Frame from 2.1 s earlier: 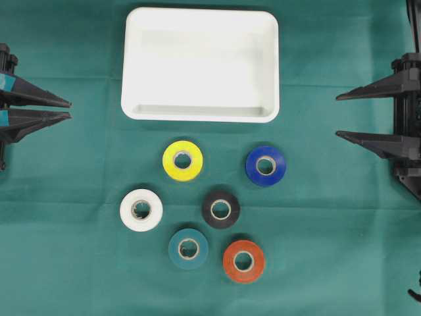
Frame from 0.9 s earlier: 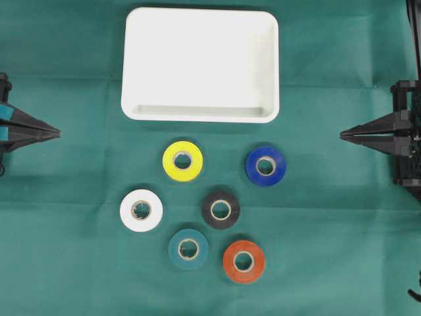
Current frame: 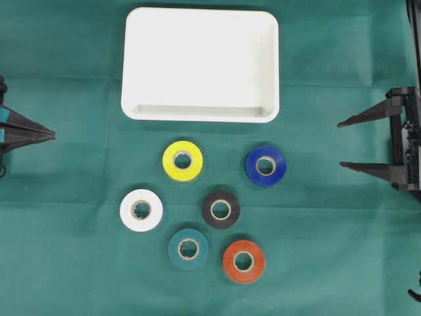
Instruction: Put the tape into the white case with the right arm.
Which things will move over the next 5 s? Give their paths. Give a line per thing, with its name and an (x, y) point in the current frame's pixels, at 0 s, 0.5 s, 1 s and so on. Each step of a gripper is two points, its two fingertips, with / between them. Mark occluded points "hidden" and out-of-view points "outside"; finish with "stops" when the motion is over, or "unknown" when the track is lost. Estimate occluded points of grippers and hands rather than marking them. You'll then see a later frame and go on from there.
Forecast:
white tape roll: (141, 210) (141, 210) (141, 210) (141, 210) (141, 210) (141, 210) (141, 210) (141, 210) (140, 209) (139, 208) (137, 178)
robot's right gripper: (347, 162)/(344, 128) (347, 174)/(342, 137) (336, 177)/(330, 140) (272, 189)/(265, 152) (196, 219)/(188, 183) (158, 252)/(148, 216) (144, 252)/(135, 217) (152, 241)/(146, 209) (151, 229)/(149, 219) (150, 224)/(149, 219) (144, 220)/(143, 214)

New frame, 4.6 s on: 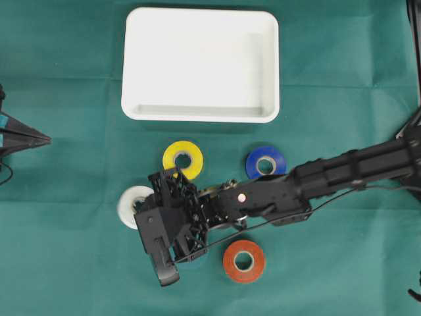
white tape roll: (139, 207) (136, 172) (134, 137) (143, 109) (151, 80) (159, 52) stops
robot's right gripper: (150, 223)/(149, 218) (145, 217)/(144, 211) (143, 154)/(143, 148) (154, 78)/(155, 72) (161, 56)/(162, 50) (157, 69)/(166, 34) (199, 79)/(207, 45) (263, 107)/(269, 73) (304, 124)/(309, 91) (306, 159)/(305, 125) (306, 162)/(304, 128)

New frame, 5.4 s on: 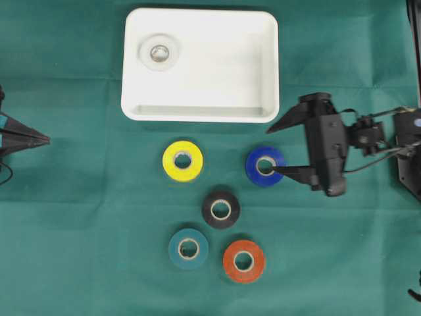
yellow tape roll: (182, 161) (182, 161) (182, 161) (182, 161) (182, 161) (182, 161) (184, 160) (182, 153) (186, 126) (193, 90) (197, 84)
robot's right gripper: (278, 167)/(275, 133) (224, 178)/(220, 144) (196, 187)/(193, 153) (188, 189)/(185, 156) (191, 190)/(188, 159) (189, 185)/(188, 165) (187, 177)/(187, 173) (188, 165)/(188, 160) (189, 156)/(189, 151) (195, 105)/(196, 100) (199, 100)/(200, 95)

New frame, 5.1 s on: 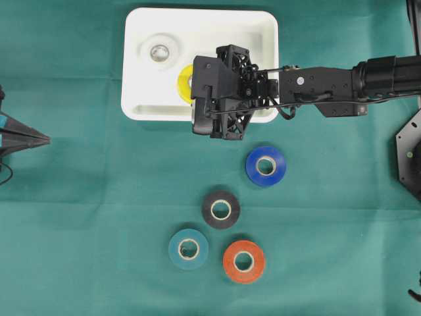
robot's right gripper: (199, 99)/(200, 95) (199, 112)/(205, 81) (200, 112)/(206, 82) (251, 117)/(257, 85) (311, 135)/(315, 102) (336, 137)/(340, 105) (338, 165)/(336, 131) (340, 173)/(336, 140) (296, 192)/(289, 158) (232, 220)/(224, 186) (197, 234)/(188, 200)

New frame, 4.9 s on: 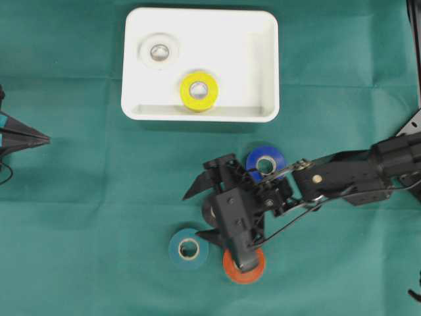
teal tape roll: (188, 249) (188, 249) (188, 249) (188, 249) (188, 248) (187, 246) (186, 240) (183, 214) (182, 148) (188, 94) (197, 58)
robot's right gripper: (202, 232)/(193, 199) (185, 241)/(176, 207) (187, 243)/(178, 210) (186, 245)/(177, 214) (184, 238)/(180, 221) (185, 232)/(184, 227) (185, 226)/(184, 222) (183, 213)/(182, 208) (182, 137)/(182, 132) (194, 63)/(195, 59) (205, 38)/(207, 35)

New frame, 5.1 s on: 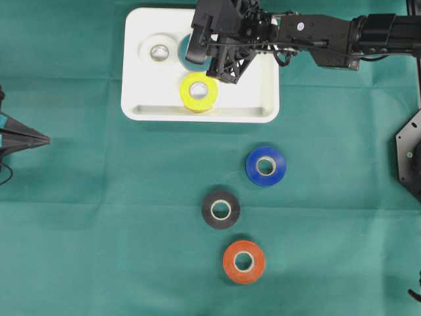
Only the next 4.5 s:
robot's right gripper: (205, 40)/(206, 36) (203, 48)/(211, 28) (210, 59)/(224, 26) (259, 79)/(271, 45) (302, 103)/(313, 68) (335, 111)/(346, 76) (332, 141)/(336, 104) (334, 163)/(333, 125) (317, 170)/(314, 133) (266, 192)/(260, 155)

